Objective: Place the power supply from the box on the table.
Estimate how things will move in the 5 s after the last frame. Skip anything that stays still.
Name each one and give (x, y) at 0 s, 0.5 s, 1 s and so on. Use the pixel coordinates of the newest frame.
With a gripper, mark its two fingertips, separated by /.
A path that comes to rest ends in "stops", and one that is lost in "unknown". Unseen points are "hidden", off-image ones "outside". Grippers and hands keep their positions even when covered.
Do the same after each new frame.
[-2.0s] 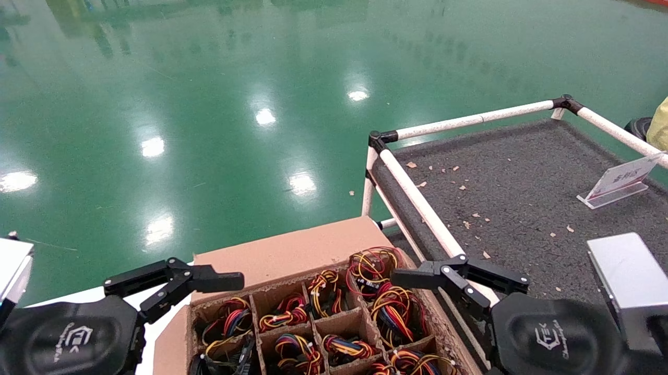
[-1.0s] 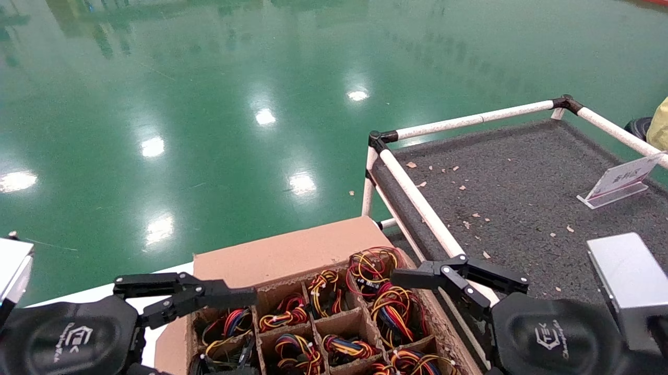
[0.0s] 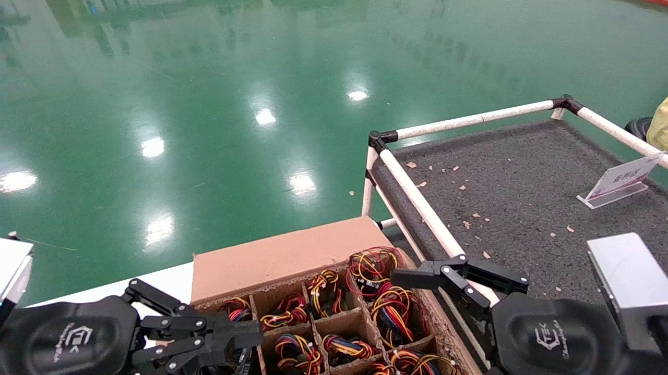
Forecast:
grey power supply with coloured cables: (415, 368) (415, 368) (415, 368) (415, 368) (415, 368) (415, 368) (415, 368) (414, 366) (413, 340) (426, 248) (446, 181)
left gripper: (262, 329)/(262, 339) (261, 320)/(262, 347) (254, 299)/(253, 364) (249, 286)/(246, 374) (247, 284)/(243, 374) stops
right gripper: (391, 277)/(395, 374) (408, 285)/(391, 374) (433, 324)/(419, 374) (444, 347)/(432, 374) (434, 343)/(423, 374) (425, 340)/(415, 374) (416, 350)/(412, 374) (418, 355)/(416, 364) (414, 296)/(411, 304) (441, 170)/(437, 177) (468, 89)/(463, 95)

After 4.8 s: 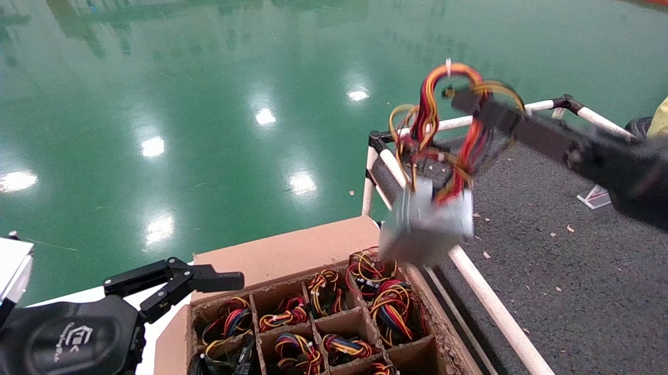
grey power supply with coloured cables: (434, 193) (465, 162) (495, 132) (495, 151) (451, 147) (435, 142) (432, 148) (431, 152) (430, 154) stops
right gripper: (457, 95)/(453, 101) (484, 81)/(479, 86) (510, 67)/(505, 72) (506, 75)/(502, 80) (470, 82)/(465, 86) (446, 78)/(441, 82) (442, 82)/(437, 86) (443, 87)/(435, 91) (443, 91)/(432, 95) (442, 88)/(430, 90) (441, 78)/(429, 76)

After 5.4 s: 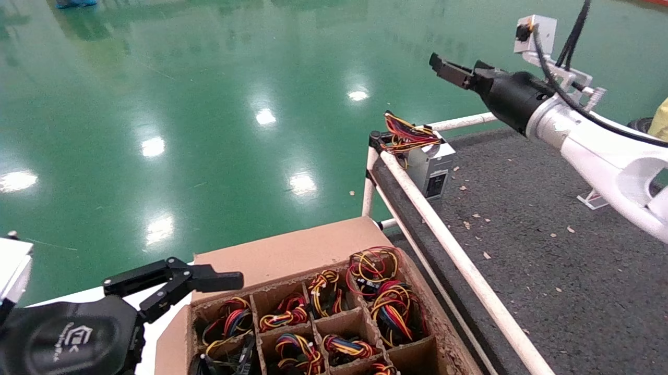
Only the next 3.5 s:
right gripper: (441, 60)/(431, 60) (479, 63)/(436, 65) (462, 83)/(423, 105) (424, 167)/(401, 237) (392, 267)/(393, 369) (388, 289)/(395, 374) (389, 283)/(395, 374) (390, 277)/(395, 374)

